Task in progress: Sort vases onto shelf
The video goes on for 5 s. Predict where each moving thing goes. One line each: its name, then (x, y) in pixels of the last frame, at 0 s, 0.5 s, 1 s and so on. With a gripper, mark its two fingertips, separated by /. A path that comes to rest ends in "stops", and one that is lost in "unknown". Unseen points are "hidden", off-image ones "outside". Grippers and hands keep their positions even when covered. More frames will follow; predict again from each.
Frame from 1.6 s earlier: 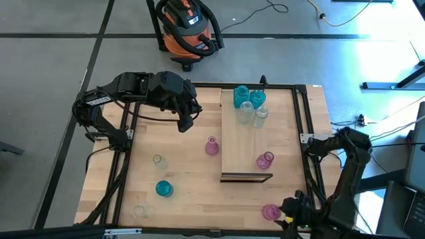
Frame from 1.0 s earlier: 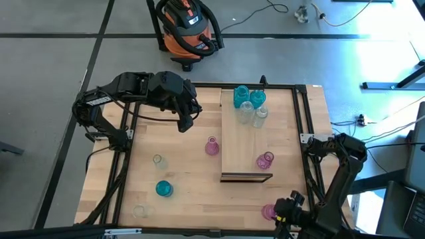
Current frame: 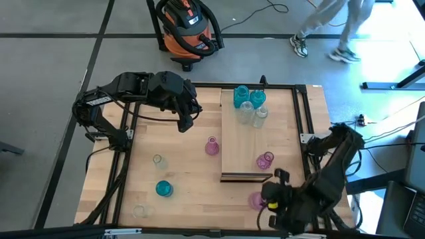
wide ribbed pink vase: (258, 201) (254, 187) (250, 172) (246, 158) stops
robot's left gripper: (201, 108)/(202, 110) (201, 108)/(202, 110) (201, 108)/(202, 110) (201, 108)/(202, 110) (201, 108)/(202, 110) (201, 107)/(202, 109) (202, 121)/(203, 122) (207, 130)/(208, 135) (211, 132)/(214, 139) (211, 133)/(213, 138) (209, 132)/(212, 136)
robot's right gripper: (261, 199)/(261, 195) (244, 159)/(244, 154) (247, 153)/(247, 149) (246, 155)/(246, 151) (246, 159)/(248, 150) (242, 156)/(245, 145) (252, 136)/(257, 127) (271, 133)/(276, 124) stops

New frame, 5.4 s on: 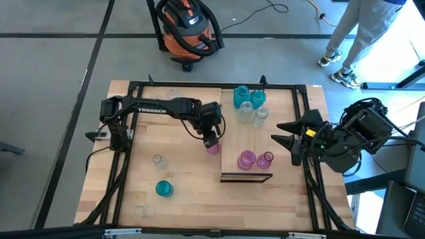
round narrow-necked pink vase: (212, 146) (205, 146) (212, 152) (221, 159) (225, 160) (228, 160) stops
clear glass vase: (160, 162) (160, 162) (160, 162) (160, 162) (160, 162) (160, 162) (160, 162) (160, 162) (160, 162) (160, 162) (168, 155)
robot's left gripper: (210, 137)/(212, 141) (201, 139)/(202, 139) (208, 144)/(208, 144) (217, 151)/(217, 152) (221, 152)/(222, 153) (225, 152)/(226, 153) (226, 150)/(228, 153) (207, 140)/(209, 144) (175, 156)/(177, 160) (160, 161)/(161, 162) (158, 161)/(160, 162)

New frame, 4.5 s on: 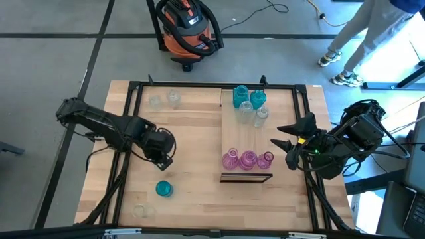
clear glass vase: (160, 162) (168, 155) (176, 148) (200, 133) (217, 120) (223, 112) (227, 113) stops
robot's left gripper: (160, 161)/(161, 162) (158, 161)/(160, 162) (163, 160)/(163, 160) (196, 130)/(196, 131) (212, 120)/(212, 120) (219, 109)/(219, 109) (220, 112)/(220, 113) stops

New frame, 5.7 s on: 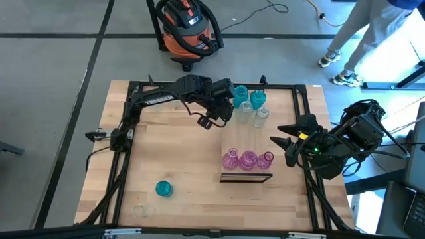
robot's left gripper: (225, 110)/(222, 115) (230, 111)/(227, 115) (230, 109)/(228, 113) (231, 110)/(229, 114) (232, 106)/(230, 111) (230, 104)/(228, 109) (200, 96)/(202, 101) (180, 157)/(182, 161) (158, 175)/(160, 179) (158, 183)/(161, 187) (162, 185)/(164, 188)

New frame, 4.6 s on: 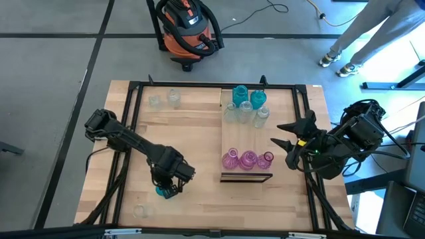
teal bottle vase: (164, 189) (166, 190) (188, 144) (197, 116) (205, 118) (211, 120) (215, 118) (217, 117) (220, 107) (255, 81) (279, 87)
robot's left gripper: (158, 183)/(161, 187) (163, 185)/(164, 186) (180, 151)/(180, 151) (189, 103)/(190, 104) (194, 118)/(194, 119) (200, 113)/(201, 114) (205, 115)/(205, 115) (206, 114)/(206, 115) (205, 101)/(205, 104) (190, 76)/(190, 80) (203, 87)/(203, 90)
robot's right gripper: (272, 138)/(277, 127) (272, 139)/(277, 128) (272, 132)/(278, 121) (269, 111)/(277, 103) (243, 108)/(246, 99) (220, 120)/(221, 110) (214, 126)/(215, 110) (213, 127)/(214, 115) (213, 117)/(215, 106) (245, 86)/(252, 76) (271, 91)/(279, 86)

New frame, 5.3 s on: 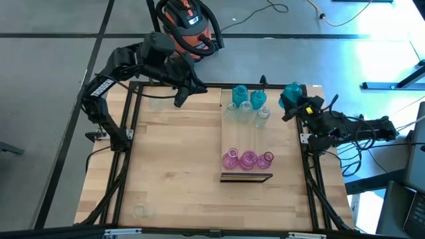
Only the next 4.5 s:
teal bottle vase: (290, 96) (288, 96) (286, 97) (279, 96) (272, 94) (273, 96) (269, 98) (265, 96) stops
robot's left gripper: (207, 88)/(207, 91) (211, 85)/(211, 88) (217, 91)/(217, 94) (222, 99)/(222, 103) (222, 100)/(222, 103) (218, 98)/(219, 101) (218, 98)/(219, 101) (221, 101)/(222, 104) (218, 95)/(220, 97) (220, 93)/(222, 95)
robot's right gripper: (284, 94)/(292, 91) (281, 101)/(290, 97) (279, 96)/(286, 91) (272, 95)/(275, 90) (268, 96)/(269, 91) (270, 98)/(272, 94) (264, 100)/(267, 95) (260, 98)/(261, 93) stops

